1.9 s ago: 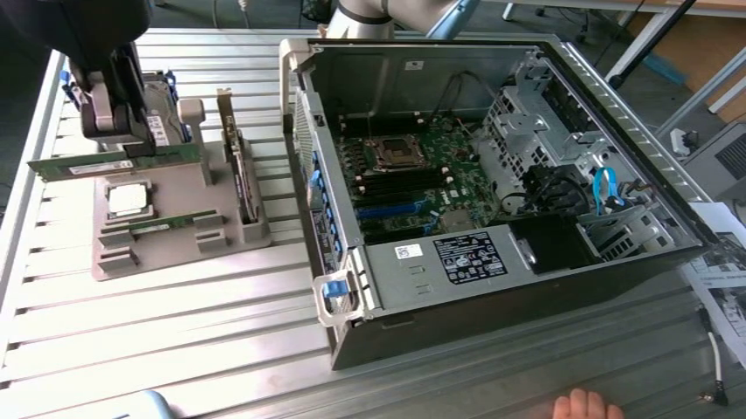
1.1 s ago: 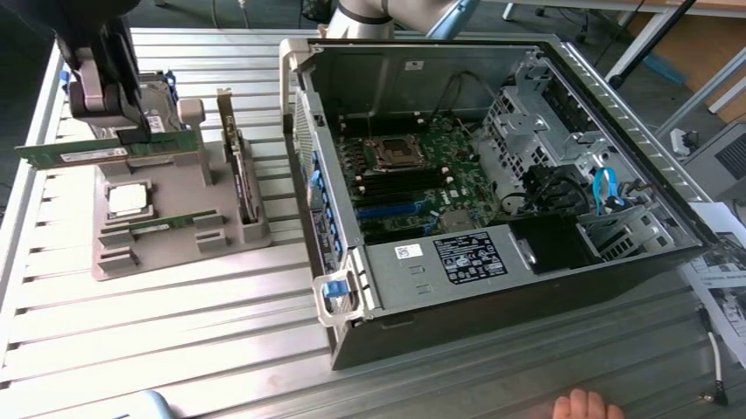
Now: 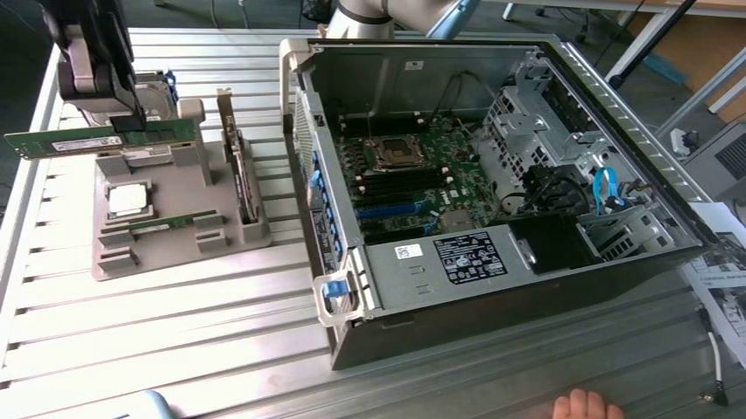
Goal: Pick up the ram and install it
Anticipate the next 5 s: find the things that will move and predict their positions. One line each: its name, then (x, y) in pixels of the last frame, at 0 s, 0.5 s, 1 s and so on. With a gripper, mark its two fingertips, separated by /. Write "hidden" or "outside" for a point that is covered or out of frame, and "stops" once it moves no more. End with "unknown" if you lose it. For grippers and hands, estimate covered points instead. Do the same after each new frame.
green RAM stick: (100, 139) (103, 139) (108, 138) (116, 137) (125, 137) (136, 136) (149, 135) (163, 135) (174, 134) (186, 133) (202, 132)
gripper: (136, 122)/(136, 124) (140, 122)/(140, 124) (144, 122)/(144, 124) (150, 122)/(150, 123) (160, 121)/(160, 123) (172, 121)/(172, 122) (185, 120)/(185, 122) (197, 120)/(197, 121) (209, 119)/(209, 121) (221, 118)/(221, 120) (233, 118)/(233, 119)

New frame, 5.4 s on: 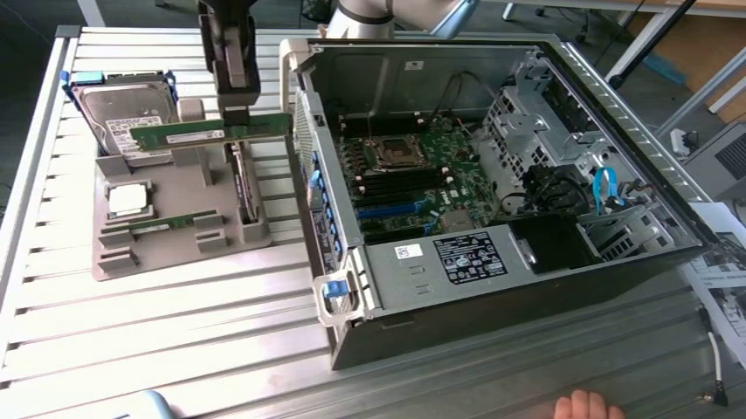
green RAM stick: (212, 132) (223, 131) (235, 130) (248, 130) (263, 129) (279, 128) (292, 127) (302, 127) (312, 126) (326, 125) (339, 124)
gripper: (243, 117)/(243, 119) (257, 117)/(257, 118) (268, 116)/(269, 118) (281, 116)/(281, 117) (294, 115)/(294, 116) (306, 114)/(306, 116) (318, 114)/(318, 115) (330, 113)/(330, 114) (341, 113)/(342, 114) (353, 112)/(354, 113) (365, 111)/(366, 113)

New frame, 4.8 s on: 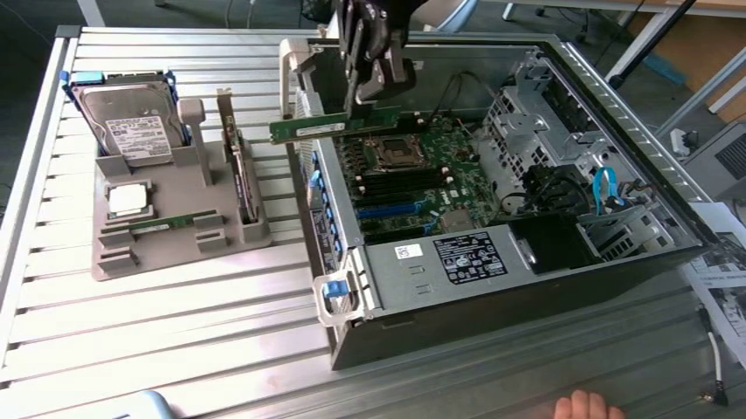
green RAM stick: (335, 125) (345, 124) (357, 123) (368, 123) (380, 123) (392, 122) (399, 122) (406, 121) stops
gripper: (361, 112)/(362, 113) (372, 111)/(372, 112) (382, 110)/(383, 112) (396, 110)/(397, 111) (407, 109)/(408, 110) (417, 109)/(418, 110) (425, 108)/(426, 109) (430, 108)/(430, 109) stops

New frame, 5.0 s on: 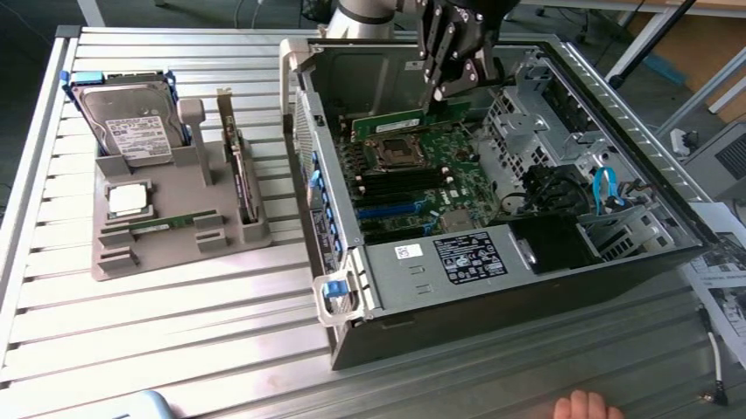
green RAM stick: (409, 121) (407, 121) (405, 121) (403, 121) (401, 121) (403, 121) (405, 120) (407, 120) (412, 120) (421, 120) (427, 120)
gripper: (433, 108)/(434, 109) (427, 109)/(428, 110) (426, 109)/(426, 110) (425, 109)/(426, 110) (425, 109)/(426, 111) (425, 109)/(425, 110) (424, 107)/(425, 109) (427, 107)/(428, 109) (437, 107)/(437, 108) (445, 107)/(446, 108) (452, 107)/(453, 108)

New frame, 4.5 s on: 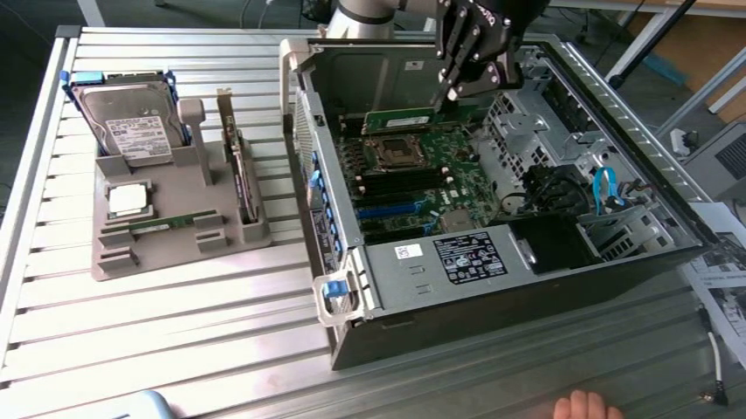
green RAM stick: (421, 120) (427, 120) (432, 120) (438, 119) (442, 119) (442, 120) (440, 119) (439, 117) (437, 112) stops
gripper: (445, 107)/(446, 108) (452, 107)/(453, 108) (458, 106)/(459, 108) (465, 106)/(466, 107) (465, 107)/(466, 108) (465, 107)/(466, 109) (464, 107)/(465, 108) (461, 104)/(462, 105) (458, 100)/(459, 101) (456, 97)/(456, 98) (454, 95)/(455, 96)

